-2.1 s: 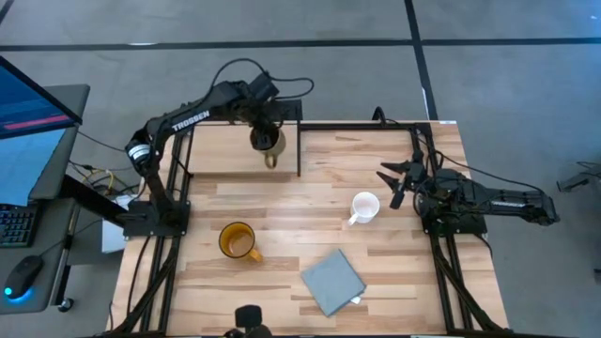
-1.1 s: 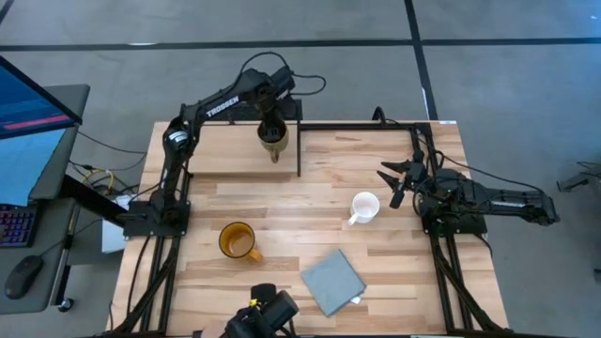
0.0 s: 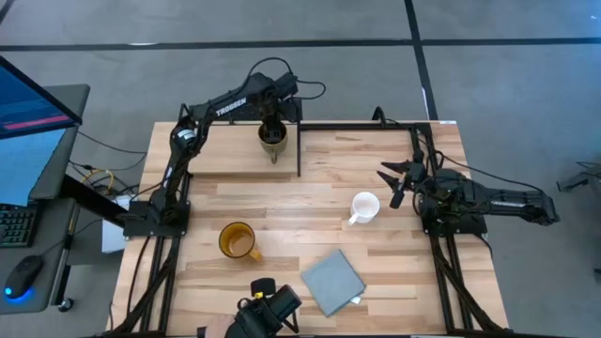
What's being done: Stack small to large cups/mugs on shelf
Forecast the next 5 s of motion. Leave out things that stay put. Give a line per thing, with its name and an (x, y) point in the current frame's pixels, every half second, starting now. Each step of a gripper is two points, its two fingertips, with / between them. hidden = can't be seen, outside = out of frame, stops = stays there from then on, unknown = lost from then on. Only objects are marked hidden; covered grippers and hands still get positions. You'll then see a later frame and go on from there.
robot's left gripper: (274, 124)/(274, 129) (274, 124)/(274, 129) (271, 117)/(272, 123) (270, 109)/(271, 115) (264, 105)/(266, 111) (256, 117)/(257, 124) (248, 115)/(249, 123) (228, 117)/(229, 125) (227, 148)/(228, 155) (234, 173)/(235, 179) (237, 176)/(238, 181)

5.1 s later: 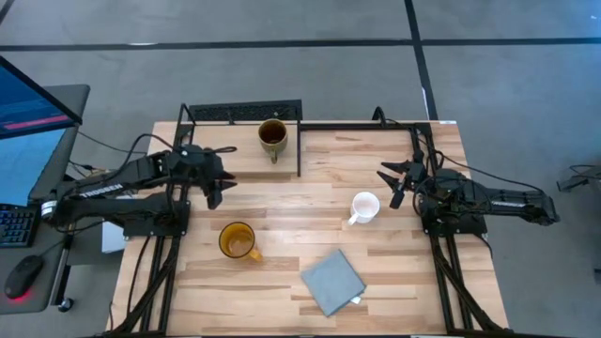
robot's left gripper: (236, 177)/(237, 183) (235, 189)/(236, 194) (232, 188)/(234, 196) (230, 198)/(232, 208) (232, 211)/(235, 219) (229, 219)/(233, 229) (229, 223)/(232, 232) (229, 221)/(232, 230) (229, 222)/(233, 231) (227, 226)/(230, 235) (229, 227)/(229, 228)

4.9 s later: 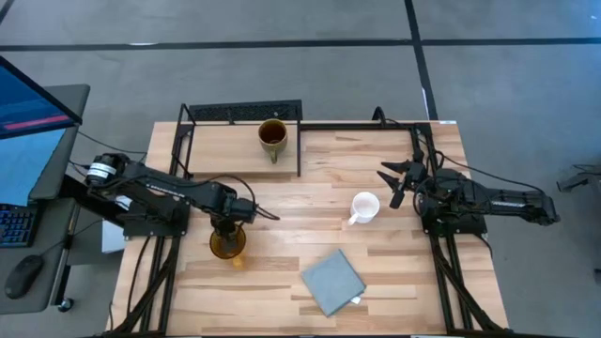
amber glass mug: (228, 244) (229, 236) (236, 221) (237, 202) (232, 172) (234, 152) (235, 149) (237, 146) stops
robot's left gripper: (228, 229)/(229, 230) (232, 219)/(232, 219) (239, 205)/(239, 206) (238, 187)/(238, 187) (231, 155)/(231, 156) (233, 136)/(233, 137) (236, 128)/(236, 129) (237, 130)/(237, 130) (241, 130)/(241, 130) stops

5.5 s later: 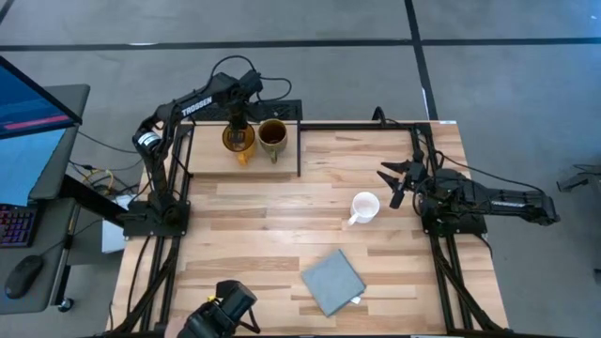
robot's left gripper: (245, 128)/(244, 128) (245, 130)/(245, 131) (247, 128)/(247, 132) (244, 129)/(244, 132) (246, 130)/(246, 133) (246, 128)/(246, 131) (248, 129)/(247, 133) (248, 129)/(247, 134) (245, 126)/(245, 135) (242, 123)/(243, 133) (237, 108)/(240, 118)

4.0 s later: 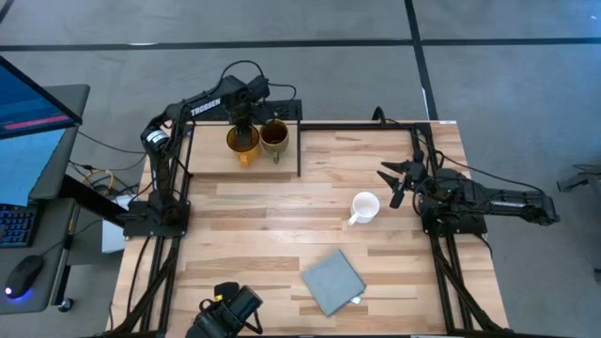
robot's left gripper: (245, 126)/(245, 135) (242, 123)/(243, 133) (237, 108)/(240, 118) (241, 99)/(242, 112) (230, 123)/(233, 136) (233, 132)/(239, 143) (237, 141)/(244, 151) (240, 145)/(246, 155) (242, 151)/(248, 162) (245, 160)/(250, 171) (250, 181)/(252, 194)
robot's right gripper: (377, 171)/(381, 163) (377, 171)/(381, 163) (377, 171)/(381, 163) (377, 171)/(381, 163) (377, 171)/(381, 163) (377, 172)/(381, 164) (377, 172)/(381, 164) (377, 172)/(381, 164) (377, 172)/(381, 164) (377, 172)/(381, 164) (374, 188)/(376, 181)

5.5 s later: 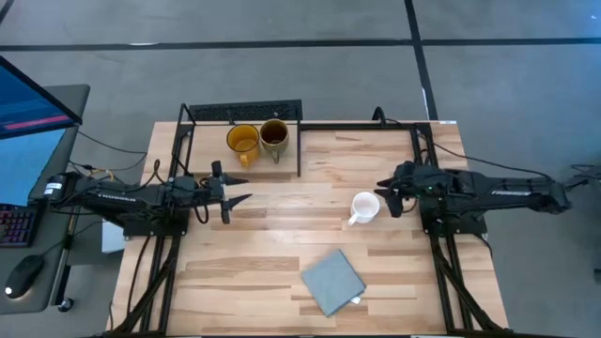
small white cup: (364, 207) (364, 207) (364, 207) (356, 208) (347, 208) (315, 218) (285, 227) (272, 232) (273, 235) stops
robot's right gripper: (374, 191)/(377, 184) (368, 193)/(373, 186) (368, 199)/(372, 192) (366, 202)/(369, 197) (351, 197)/(351, 197) (311, 201)/(311, 201) (282, 210)/(282, 210) (267, 218)/(267, 218) (271, 221)/(271, 221) stops

